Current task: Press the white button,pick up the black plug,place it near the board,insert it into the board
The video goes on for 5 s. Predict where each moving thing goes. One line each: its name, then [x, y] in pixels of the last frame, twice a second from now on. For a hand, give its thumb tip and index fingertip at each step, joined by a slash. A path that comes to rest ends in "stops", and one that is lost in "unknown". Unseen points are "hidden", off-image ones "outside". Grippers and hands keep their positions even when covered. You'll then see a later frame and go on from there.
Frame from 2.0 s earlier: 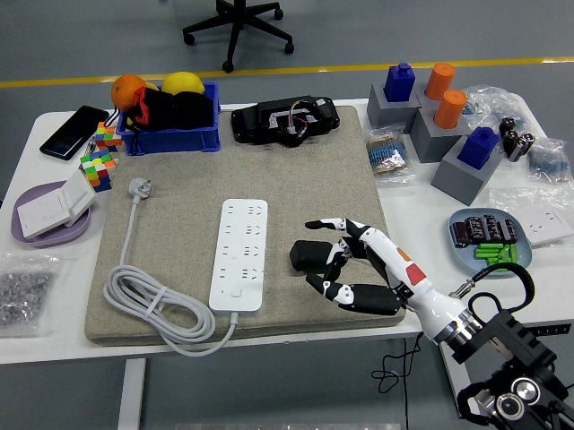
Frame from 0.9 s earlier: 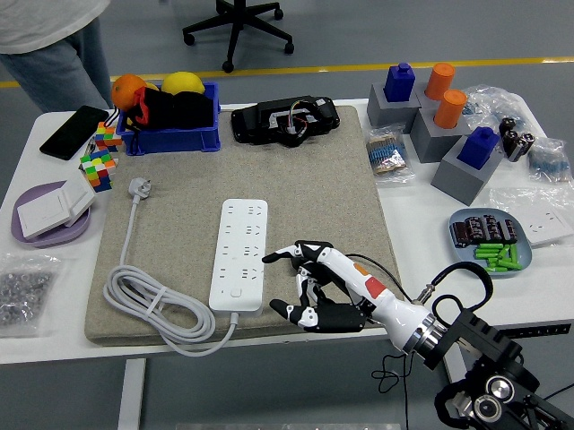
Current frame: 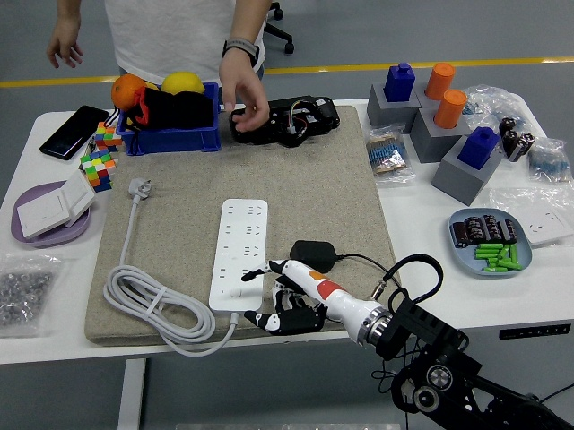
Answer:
white and black robot hand: [245, 314]/[242, 279] [246, 328]/[243, 293] [233, 326]/[233, 290] [240, 324]/[239, 291] [216, 292]/[213, 250] [264, 258]/[265, 222] [295, 264]/[301, 236] [297, 273]/[301, 232] [304, 271]/[310, 238] stops
human hand on the left: [82, 55]/[74, 67] [126, 21]/[119, 33] [109, 44]/[104, 50] [115, 45]/[110, 52] [117, 44]/[113, 51] [107, 57]/[97, 63] [70, 107]/[30, 113] [68, 116]/[22, 123] stops
human hand on the right: [228, 109]/[239, 128] [213, 196]/[273, 214] [217, 211]/[270, 220] [219, 210]/[272, 220] [216, 202]/[272, 217] [217, 210]/[276, 211] [219, 214]/[272, 218] stops

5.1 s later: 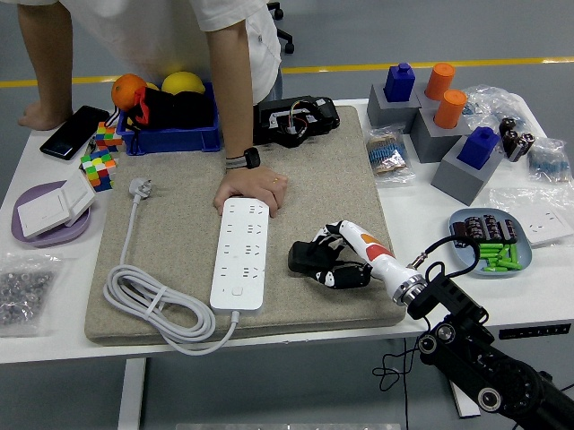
black plug adapter: [311, 258] [298, 249] [269, 250] [254, 263] [257, 262] stops
white and black robot hand: [307, 271]/[312, 242] [295, 265]/[296, 233] [269, 268]/[265, 232] [254, 279]/[250, 244] [256, 277]/[249, 248] stops

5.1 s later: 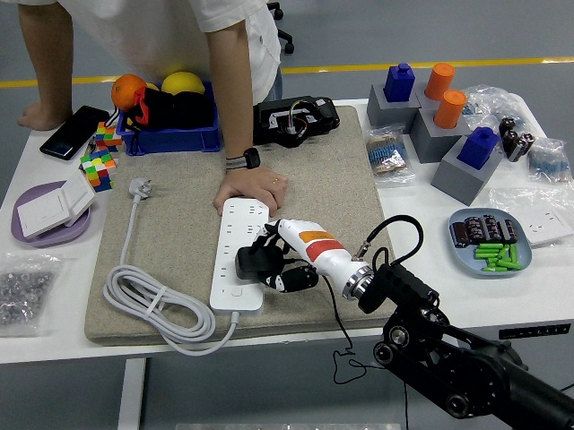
white and black robot hand: [259, 278]/[251, 248] [259, 277]/[252, 245] [264, 274]/[255, 244] [260, 279]/[249, 246] [265, 273]/[256, 241] [264, 274]/[251, 244] [263, 275]/[250, 244] [259, 277]/[244, 248] [254, 280]/[237, 255] stops

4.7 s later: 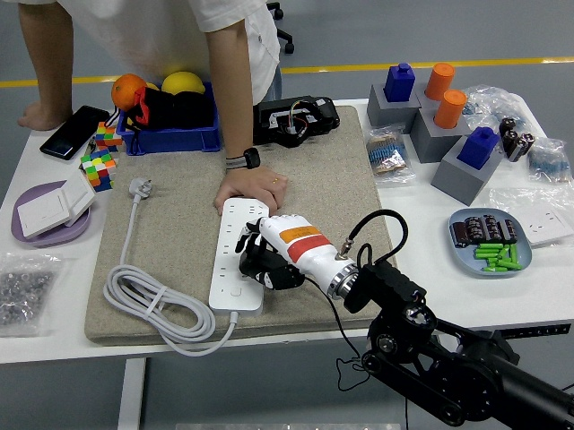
white and black robot hand: [254, 276]/[237, 251] [248, 281]/[231, 257] [242, 279]/[226, 259] [236, 261]/[221, 241] [267, 230]/[260, 205] [331, 219]/[332, 193] [371, 218]/[377, 182] [389, 218]/[406, 167] [391, 216]/[418, 155] [397, 216]/[420, 163] [402, 226]/[421, 183]
human hand on the right: [220, 214]/[273, 217] [219, 214]/[272, 217] [220, 214]/[272, 217] [220, 214]/[273, 217] [220, 214]/[273, 217] [157, 79]/[187, 91] outside outside outside outside outside

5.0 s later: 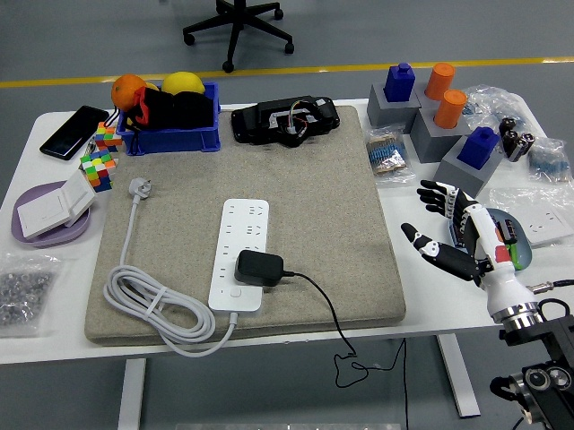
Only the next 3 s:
white and black robot hand: [402, 226]/[421, 183] [403, 228]/[414, 197] [397, 226]/[408, 198] [394, 212]/[401, 185] [391, 203]/[398, 177] [390, 208]/[396, 183] [394, 210]/[399, 185]

